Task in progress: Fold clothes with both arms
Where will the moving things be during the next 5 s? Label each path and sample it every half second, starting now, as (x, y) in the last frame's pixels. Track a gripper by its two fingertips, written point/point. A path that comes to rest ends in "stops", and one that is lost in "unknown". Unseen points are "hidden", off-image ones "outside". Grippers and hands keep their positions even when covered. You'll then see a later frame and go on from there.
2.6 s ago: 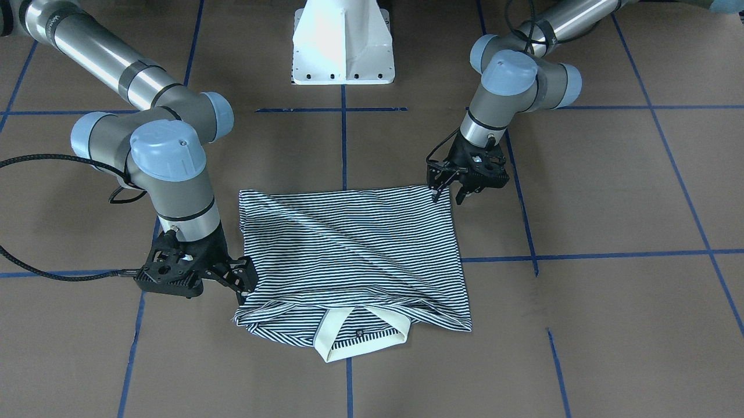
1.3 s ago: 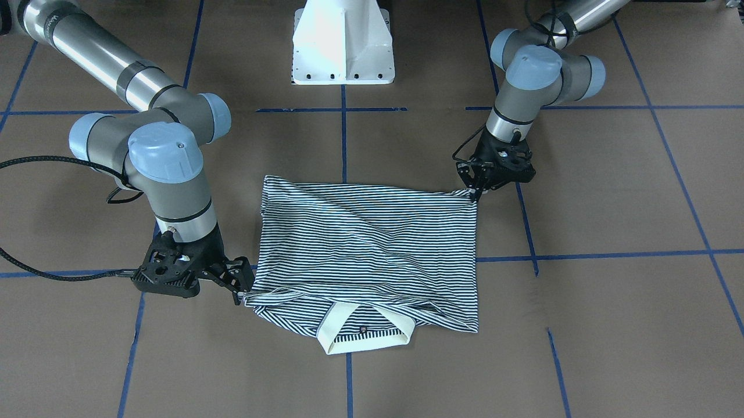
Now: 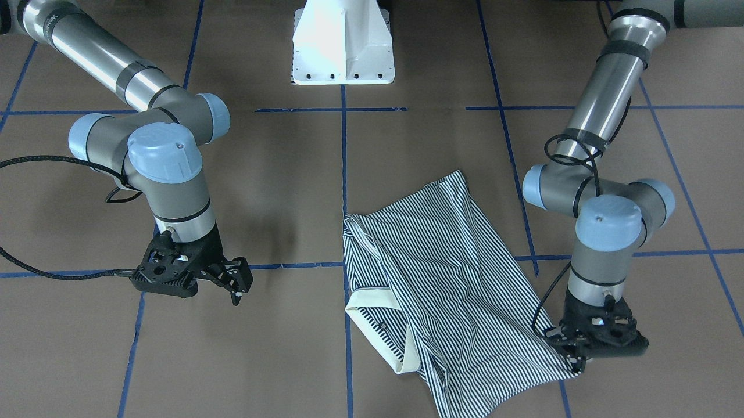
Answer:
striped shirt with white collar: (449, 303) (455, 305) (462, 306) (464, 307) (464, 307) (464, 307) (457, 304) (436, 298) (414, 291) (384, 279) (354, 268)
robot's left gripper: (582, 390)/(580, 390) (649, 377)/(608, 367) (655, 359)/(599, 343) (648, 355)/(593, 339) (645, 354)/(590, 338) (644, 354)/(589, 338) (644, 353)/(590, 337) (641, 351)/(587, 335) (612, 343)/(561, 326) (607, 341)/(556, 325) (604, 340)/(554, 324)
robot's right gripper: (242, 299)/(196, 292) (285, 298)/(242, 289) (358, 306)/(333, 296) (375, 310)/(347, 298) (371, 310)/(345, 298) (372, 308)/(350, 297) (365, 304)/(362, 303) (363, 298)/(360, 296) (318, 260)/(315, 259) (275, 231)/(272, 230) (258, 219)/(253, 217)

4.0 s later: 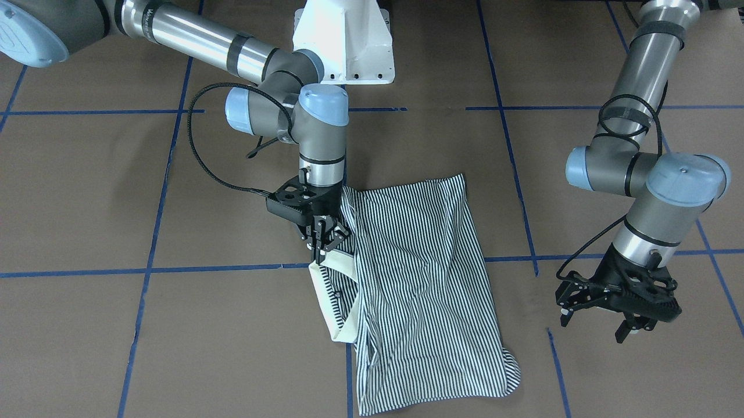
striped shirt with white collar: (415, 291) (385, 280) (355, 268) (346, 265) stops
robot's left gripper: (612, 343)/(561, 327) (607, 341)/(556, 325) (605, 340)/(554, 324) (581, 332)/(533, 315) (573, 328)/(525, 312) stops
robot's right gripper: (320, 261)/(317, 260) (276, 231)/(273, 230) (258, 220)/(254, 219) (274, 184)/(245, 181) (307, 149)/(271, 150) (306, 148)/(296, 148) (301, 156)/(295, 156) (302, 162)/(290, 162) (303, 166)/(297, 166) (294, 170)/(294, 170) (281, 173)/(281, 173)

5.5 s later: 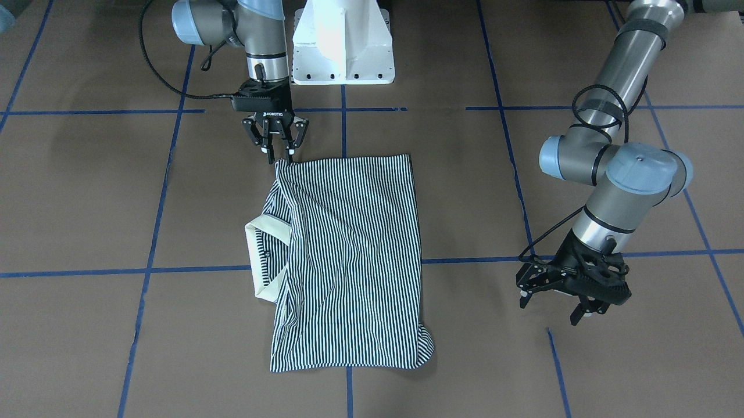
robot's left gripper: (566, 324)/(520, 308) (536, 289)/(494, 273) (464, 196)/(430, 184) (419, 169)/(402, 168) (415, 168)/(398, 168) (405, 163)/(388, 163) (405, 163)/(388, 162) (403, 162)/(388, 162) (399, 163)/(390, 163) (394, 161)/(393, 161) (392, 160)/(391, 160)
robot's right gripper: (289, 165)/(275, 164) (299, 143)/(261, 146) (290, 148)/(253, 152) (288, 150)/(250, 154) (287, 150)/(250, 154) (287, 150)/(250, 154) (286, 150)/(249, 154) (286, 150)/(249, 154) (286, 150)/(249, 154) (286, 158)/(252, 158) (294, 171)/(263, 166)

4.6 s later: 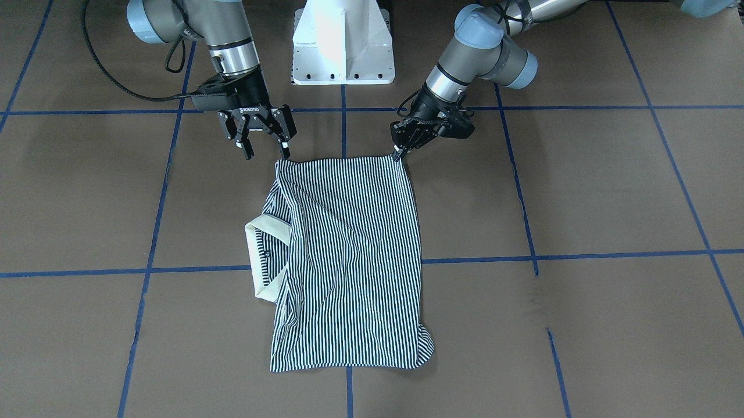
striped shirt with white collar: (345, 264) (345, 264) (345, 264) (345, 264) (345, 264) (345, 262) (345, 256) (345, 249) (339, 209) (336, 194) (337, 213)
robot's left gripper: (393, 161)/(393, 161) (392, 160)/(391, 160) (392, 160)/(391, 160) (392, 160)/(391, 160) (392, 160)/(391, 160) (392, 160)/(391, 160) (392, 160)/(391, 160) (387, 140)/(386, 140) (388, 81)/(387, 80) (385, 98)/(384, 98) (394, 156)/(393, 156)
robot's right gripper: (287, 159)/(252, 158) (296, 172)/(264, 167) (302, 176)/(271, 167) (308, 181)/(281, 172) (309, 180)/(283, 171) (311, 178)/(288, 170) (301, 176)/(299, 175) (301, 161)/(298, 161) (285, 106)/(282, 105) (285, 116)/(282, 115) (291, 166)/(288, 165)

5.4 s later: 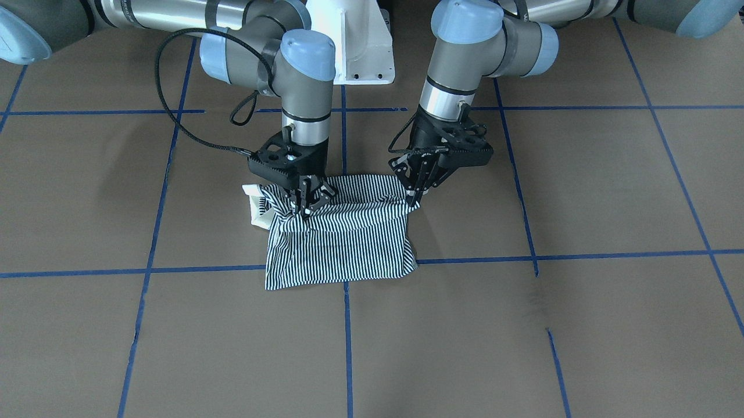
striped shirt with white collar: (338, 231) (339, 232) (339, 233) (339, 234) (339, 235) (341, 238) (344, 242) (347, 245) (347, 246) (348, 248) (353, 253)
robot's left gripper: (409, 205)/(408, 205) (415, 241)/(414, 241) (422, 250)/(416, 250) (463, 240)/(420, 232) (470, 236)/(427, 226) (471, 236)/(427, 227) (471, 236)/(427, 227) (459, 243)/(415, 237) (418, 249)/(376, 246) (412, 254)/(371, 253) (428, 275)/(386, 276)
robot's right gripper: (304, 219)/(301, 218) (303, 252)/(300, 251) (307, 255)/(298, 251) (345, 245)/(305, 235) (358, 229)/(317, 224) (337, 251)/(295, 245) (305, 301)/(261, 291) (285, 326)/(236, 315) (283, 314)/(233, 305) stops

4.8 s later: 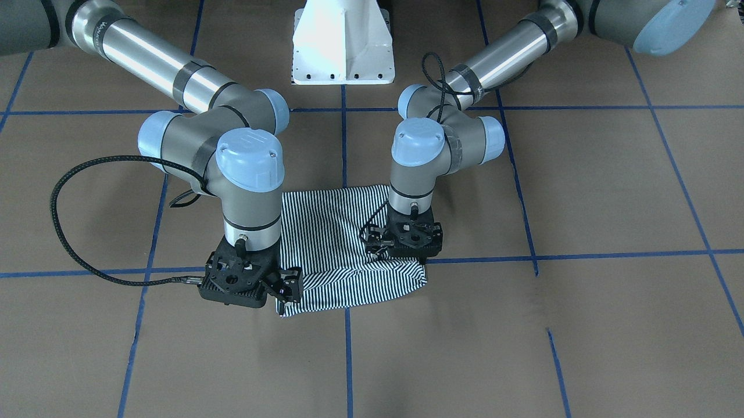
striped shirt with white collar: (349, 248) (362, 262) (374, 276) stops
robot's left gripper: (420, 266)/(379, 266) (443, 291)/(401, 293) (468, 311)/(424, 313) (455, 310)/(408, 309) (466, 252)/(415, 246) (593, 187)/(537, 173) outside/(704, 156) outside outside outside outside
robot's right gripper: (281, 310)/(232, 301) (279, 310)/(230, 301) (281, 311)/(232, 303) (288, 304)/(239, 297) (260, 264)/(209, 263) (108, 207)/(47, 214) outside outside outside outside outside

